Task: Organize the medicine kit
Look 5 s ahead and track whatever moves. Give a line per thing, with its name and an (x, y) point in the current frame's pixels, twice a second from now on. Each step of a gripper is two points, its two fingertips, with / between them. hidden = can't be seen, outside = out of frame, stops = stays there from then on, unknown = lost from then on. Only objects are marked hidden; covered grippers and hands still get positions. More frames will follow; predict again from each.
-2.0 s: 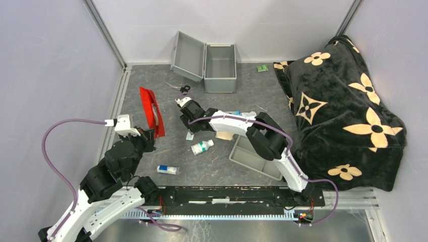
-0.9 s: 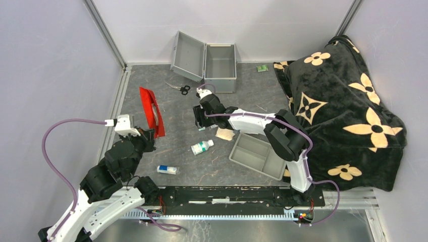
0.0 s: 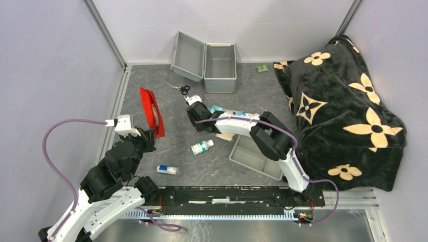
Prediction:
red first aid pouch: (152, 112) (152, 112) (152, 112) (170, 112) (184, 109) (188, 109) (186, 111) (185, 114) (185, 116) (190, 117) (191, 114)
small white and teal packet: hidden hidden (201, 120) (205, 109) (204, 102) (187, 110) (183, 109) (181, 108) (184, 106) (216, 104) (224, 107)
robot's left gripper: (154, 128)/(154, 128) (154, 128)/(154, 128) (154, 128)/(154, 128) (168, 128)/(168, 128) (180, 124)/(180, 124) (184, 124)/(184, 124) (186, 125)/(186, 125) (187, 125)/(187, 125) (187, 127)/(187, 127) (185, 123)/(185, 123) (174, 121)/(174, 121)
robot's right gripper: (198, 125)/(204, 122) (200, 126)/(203, 124) (204, 124)/(207, 122) (207, 114)/(209, 112) (206, 109)/(208, 107) (189, 115)/(190, 113) (185, 113)/(187, 112) (183, 113)/(185, 111) (184, 109)/(186, 107) (217, 108)/(220, 107) (229, 112)/(232, 111)

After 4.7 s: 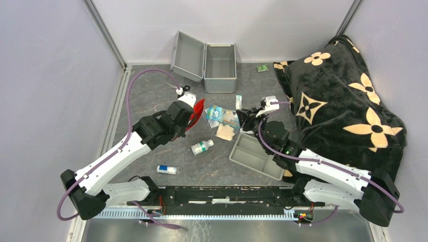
red first aid pouch: (193, 116) (189, 111) (196, 117) (199, 119) (200, 119) (200, 121) (201, 123) (198, 119) (202, 124) (196, 110) (190, 111)
small white and teal packet: (239, 103) (210, 110) (194, 113) (193, 117) (194, 122) (194, 126) (192, 128) (194, 127) (198, 130) (197, 113) hidden
robot's left gripper: (180, 125)/(180, 125) (174, 120)/(174, 120) (181, 123)/(181, 123) (184, 125)/(184, 125) (185, 125)/(185, 125) (186, 126)/(186, 126) (186, 126)/(186, 126) (186, 128)/(186, 128) (190, 131)/(190, 131) (196, 124)/(196, 124) (189, 115)/(189, 115)
robot's right gripper: (237, 110)/(240, 109) (213, 117)/(215, 115) (197, 119)/(198, 116) (196, 120)/(196, 117) (197, 124)/(198, 121) (200, 128)/(200, 122) (200, 129)/(200, 121) (200, 125)/(199, 120) (208, 125)/(210, 112) (232, 108)/(245, 97) (235, 121)/(253, 110)

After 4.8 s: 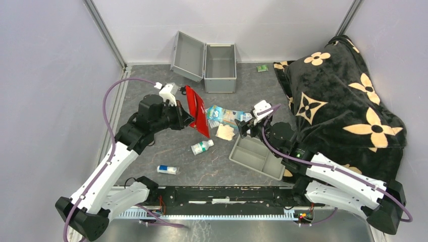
red first aid pouch: (197, 112) (176, 107) (182, 116) (186, 116) (184, 107) (189, 108) (205, 120) (215, 132) (214, 136) (216, 137) (220, 133)
robot's left gripper: (194, 119)/(194, 119) (175, 117)/(175, 117) (177, 124)/(177, 124) (176, 125)/(176, 125) (173, 114)/(173, 114) (177, 116)/(177, 116) (193, 125)/(193, 125) (203, 135)/(203, 135) (204, 137)/(204, 137) (203, 137)/(203, 137) (193, 122)/(202, 136)
robot's right gripper: (235, 119)/(251, 108) (234, 126)/(251, 116) (233, 128)/(249, 119) (230, 135)/(245, 126) (238, 125)/(256, 119) (245, 122)/(264, 116) (229, 139)/(236, 119) (214, 128)/(214, 107) (217, 136)/(216, 121) (217, 132)/(217, 129) (221, 129)/(221, 129)

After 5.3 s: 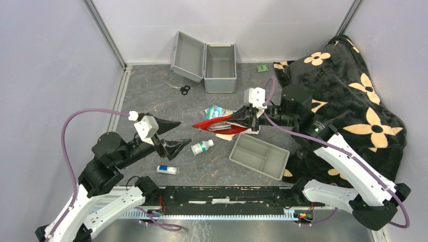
red first aid pouch: (221, 126) (215, 132) (213, 133) (213, 133) (215, 132) (211, 129) (207, 117) (205, 114) (208, 115) stops
robot's left gripper: (182, 122)/(192, 138) (187, 122)/(195, 136) (192, 125)/(198, 139) (194, 127)/(199, 139) (196, 131)/(198, 136) (198, 133)/(198, 133) (192, 119)/(192, 119) (193, 118)/(193, 118) (196, 120)/(196, 120) stops
robot's right gripper: (226, 118)/(226, 118) (221, 125)/(221, 125) (220, 126)/(220, 126) (220, 126)/(220, 126) (219, 126)/(219, 126) (220, 122)/(222, 112) (239, 115)/(247, 104) (212, 128)/(215, 122) (200, 125)/(202, 120) (195, 124)/(196, 120) (195, 123)/(196, 120)

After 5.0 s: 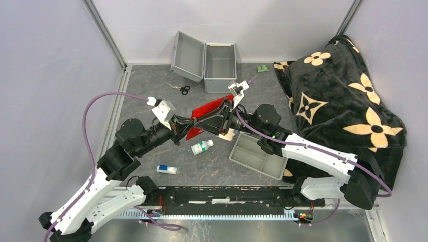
red first aid pouch: (209, 116) (209, 117) (208, 119) (206, 120) (207, 124) (209, 130) (209, 137) (211, 145) (213, 144) (225, 102) (233, 63)
robot's left gripper: (198, 120)/(198, 120) (199, 120)/(199, 120) (199, 122)/(199, 122) (200, 123)/(200, 123) (198, 129)/(198, 129) (197, 135)/(197, 135) (197, 137)/(197, 137) (203, 146)/(203, 146) (201, 138)/(202, 146) (176, 118)/(193, 131) (175, 124)/(193, 134)
robot's right gripper: (195, 123)/(196, 120) (195, 119)/(196, 118) (198, 118)/(198, 118) (208, 115)/(208, 115) (224, 111)/(224, 111) (233, 110)/(233, 110) (235, 128)/(241, 112) (225, 149)/(223, 131) (223, 144)/(223, 144) (237, 103)/(237, 103) (237, 60)/(237, 60)

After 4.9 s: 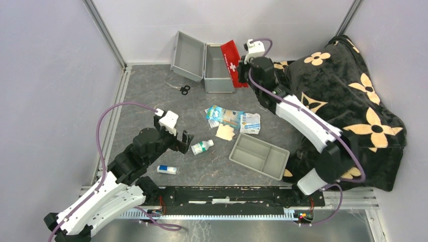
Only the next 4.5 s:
red first aid pouch: (234, 64) (226, 56) (219, 51) (217, 59) (218, 65) (220, 68) stops
robot's left gripper: (175, 125)/(193, 135) (177, 124)/(194, 133) (178, 124)/(195, 134) (180, 125)/(197, 135) (180, 125)/(197, 135) (174, 123)/(193, 131) (161, 122)/(181, 124) (166, 124)/(186, 122) (184, 127)/(202, 127) (197, 132)/(214, 134)
robot's right gripper: (239, 67)/(239, 67) (231, 49)/(231, 49) (223, 53)/(223, 53) (219, 61)/(219, 61) (218, 62)/(224, 63) (231, 47)/(241, 46) (257, 75)/(272, 75) (267, 121)/(283, 120) (263, 141)/(278, 139) (260, 148)/(274, 145)

